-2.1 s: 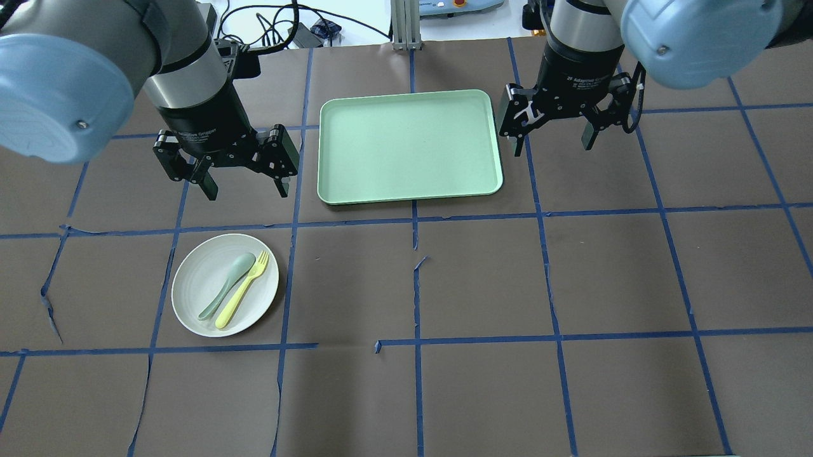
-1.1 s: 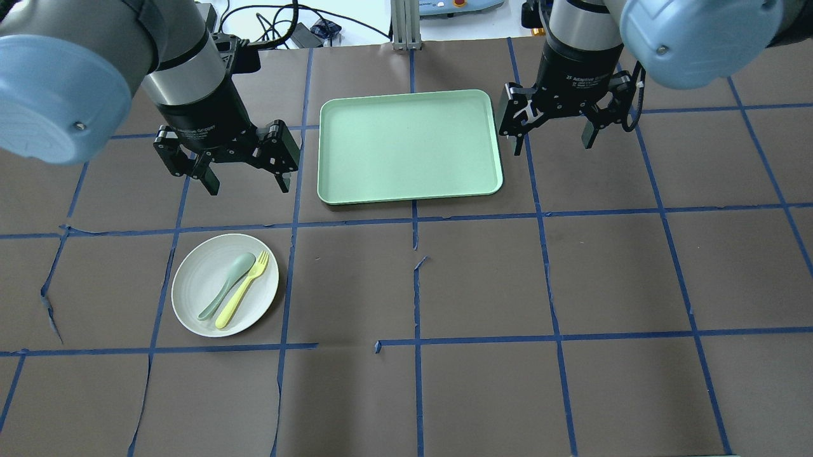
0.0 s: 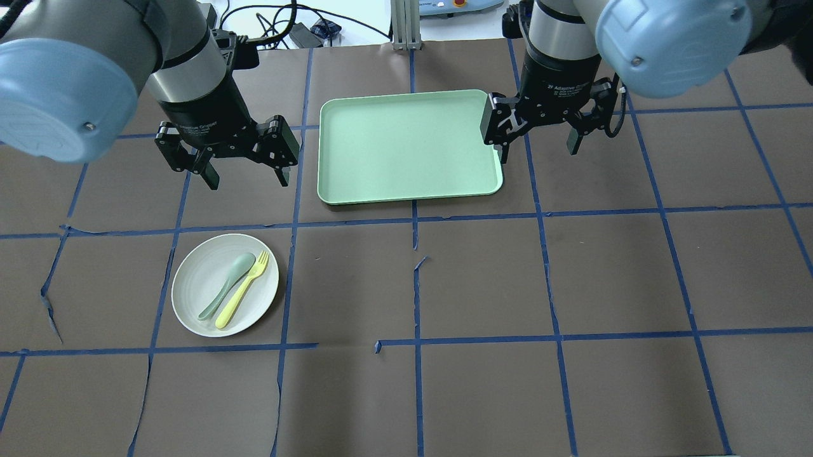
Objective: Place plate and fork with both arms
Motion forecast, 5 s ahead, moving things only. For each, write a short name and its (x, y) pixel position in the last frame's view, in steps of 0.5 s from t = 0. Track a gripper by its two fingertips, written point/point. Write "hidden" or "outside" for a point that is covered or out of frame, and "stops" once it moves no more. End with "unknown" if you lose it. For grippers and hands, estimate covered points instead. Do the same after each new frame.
robot's left gripper: (220, 186)/(284, 182) (219, 186)/(283, 183) (219, 188)/(283, 185) (220, 189)/(283, 186) (219, 188)/(283, 185) (218, 187)/(282, 183) (182, 183)/(243, 175) (138, 205)/(191, 202) (135, 231)/(175, 238) (156, 245)/(190, 255) (170, 258)/(195, 267)
robot's right gripper: (505, 158)/(568, 150) (505, 159)/(568, 151) (506, 159)/(569, 151) (507, 160)/(570, 152) (507, 163)/(570, 154) (507, 163)/(570, 154) (507, 160)/(570, 152) (509, 161)/(572, 153) (525, 161)/(588, 151) (528, 166)/(590, 155) (527, 175)/(588, 164)

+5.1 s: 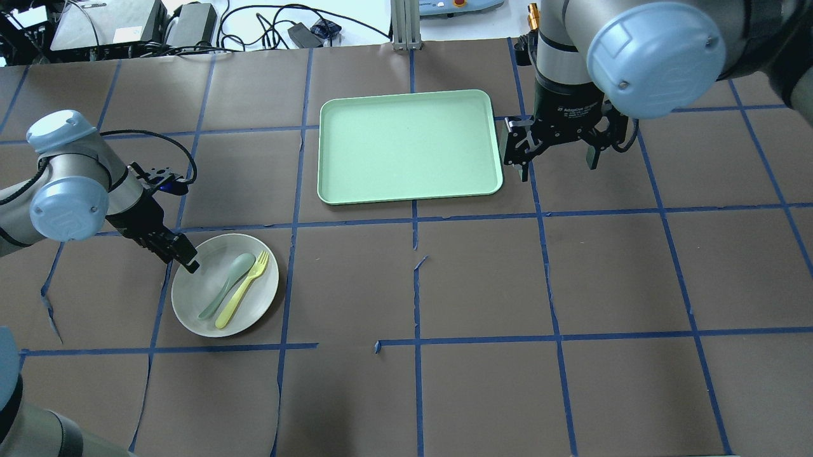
white round plate: (225, 284) (224, 283) (222, 278) (215, 265) (234, 234) (294, 181) (348, 141) (388, 126) (406, 129) (412, 133) (412, 133)
yellow plastic fork: (243, 289) (242, 287) (240, 282) (233, 268) (253, 235) (311, 182) (364, 141) (401, 124) (418, 129) (424, 134) (424, 135)
pale green spoon: (229, 284) (228, 282) (226, 277) (219, 265) (237, 235) (294, 184) (348, 145) (387, 129) (404, 134) (410, 139) (410, 140)
robot's left gripper: (171, 260)/(196, 269) (186, 268)/(193, 271) (184, 264)/(186, 264) (166, 261)/(167, 261) (172, 241)/(174, 241) (244, 189)/(246, 189) (306, 154)/(307, 153) (347, 138)/(349, 138) (364, 141)/(366, 141) (369, 143)/(372, 141) (320, 135)/(355, 127)
robot's right gripper: (527, 176)/(588, 165) (526, 177)/(587, 166) (526, 176)/(587, 165) (524, 169)/(586, 158) (524, 169)/(585, 158) (524, 169)/(584, 158) (522, 171)/(582, 161) (521, 172)/(581, 161) (520, 174)/(579, 164) (514, 163)/(573, 153) (496, 124)/(551, 116)

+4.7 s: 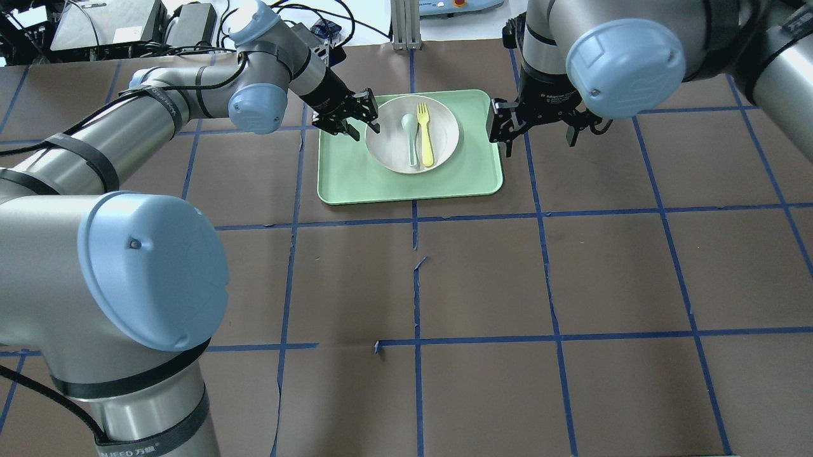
yellow plastic fork: (424, 135) (424, 135) (424, 135) (424, 135) (424, 135) (424, 135) (424, 135) (424, 135) (426, 132) (428, 124) (444, 110)
robot's left gripper: (359, 138)/(376, 131) (291, 140)/(331, 135) (228, 154)/(274, 156) (208, 173)/(254, 177) (207, 182)/(254, 187) (207, 183)/(253, 188) (206, 183)/(252, 188) (203, 183)/(248, 188) (202, 182)/(247, 187) (195, 181)/(240, 187) (193, 179)/(238, 185)
robot's right gripper: (510, 150)/(568, 141) (484, 114)/(536, 107) (460, 110)/(500, 104) (439, 116)/(465, 115) (430, 122)/(444, 122) (421, 123)/(439, 122) (419, 132)/(438, 131) (419, 140)/(437, 139) (426, 141)/(431, 140) (426, 133)/(430, 133) (442, 114)/(446, 113)

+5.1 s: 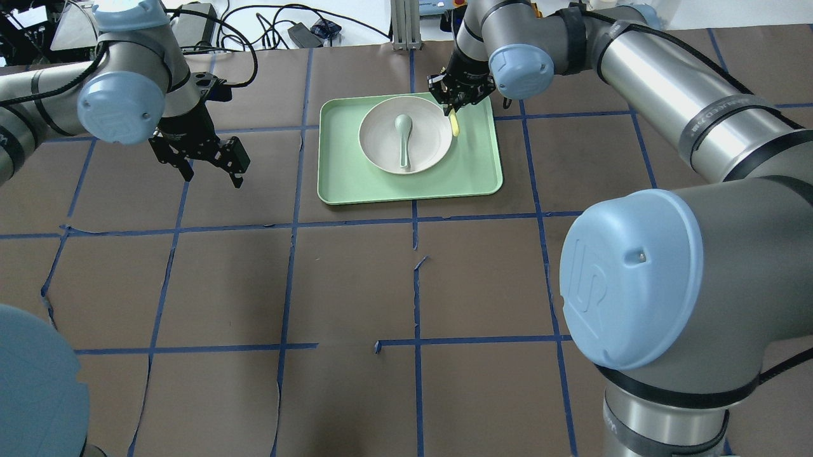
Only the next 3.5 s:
yellow plastic fork: (450, 107) (465, 114) (463, 125) (457, 131) stops
robot's left gripper: (193, 179)/(238, 185) (193, 179)/(238, 184) (194, 180)/(239, 185) (197, 176)/(243, 181) (203, 162)/(253, 166) (211, 160)/(266, 157) (206, 154)/(265, 149) (209, 150)/(267, 144)
robot's right gripper: (450, 111)/(454, 111) (464, 119)/(468, 119) (462, 131)/(472, 131) (461, 115)/(499, 115) (494, 109)/(541, 104) (516, 115)/(573, 108) (514, 145)/(573, 137) (523, 143)/(584, 132)

